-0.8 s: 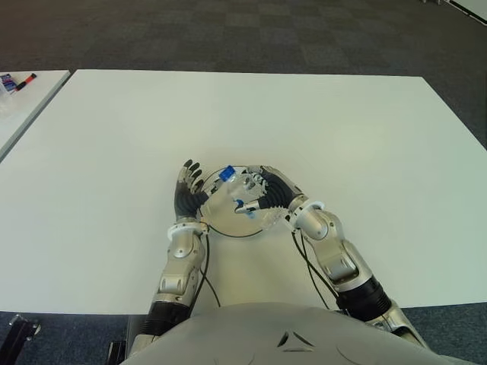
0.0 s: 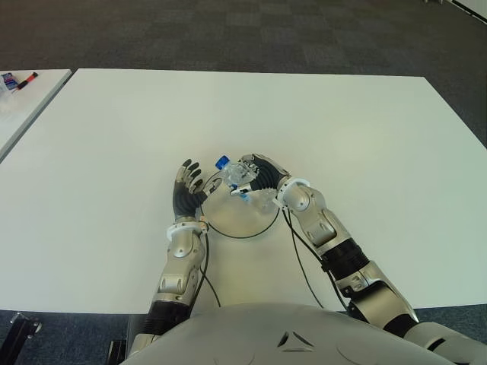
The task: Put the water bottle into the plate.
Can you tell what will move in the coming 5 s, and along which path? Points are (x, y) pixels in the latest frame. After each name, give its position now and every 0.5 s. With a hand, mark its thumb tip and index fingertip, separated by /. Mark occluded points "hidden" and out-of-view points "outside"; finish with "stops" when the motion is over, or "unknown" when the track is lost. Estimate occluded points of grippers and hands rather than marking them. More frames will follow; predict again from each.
clear water bottle with blue cap: (248, 185) (248, 184) (248, 183) (247, 183) (246, 184) (246, 185) (246, 187) (246, 188) (239, 198) (235, 206) (234, 208)
right robot hand: (231, 193)/(240, 160) (232, 191)/(240, 159) (231, 189)/(240, 158) (232, 189)/(240, 159) (233, 191)/(235, 160) (234, 193)/(234, 153) (235, 194)/(233, 151) (234, 194)/(233, 151) (232, 183)/(234, 150) stops

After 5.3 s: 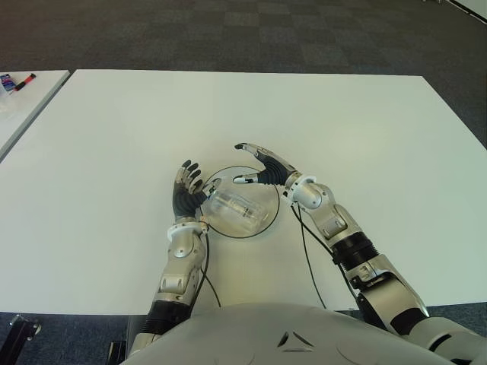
left robot hand: (220, 179)/(189, 161) (220, 179)/(189, 160) (219, 179)/(189, 160) (219, 178)/(189, 160) (218, 177)/(188, 159) (218, 177)/(187, 158) (216, 178)/(187, 159) (211, 175)/(181, 161) (207, 173)/(177, 164) (207, 173)/(177, 165) (212, 173)/(183, 163)
right robot hand: (234, 180)/(235, 147) (240, 171)/(246, 135) (270, 172)/(287, 144) (278, 172)/(299, 145) (284, 171)/(307, 147) (288, 172)/(310, 150) (286, 177)/(307, 157) (284, 176)/(305, 159) (282, 174)/(303, 159) (280, 175)/(299, 158) (275, 182)/(291, 157)

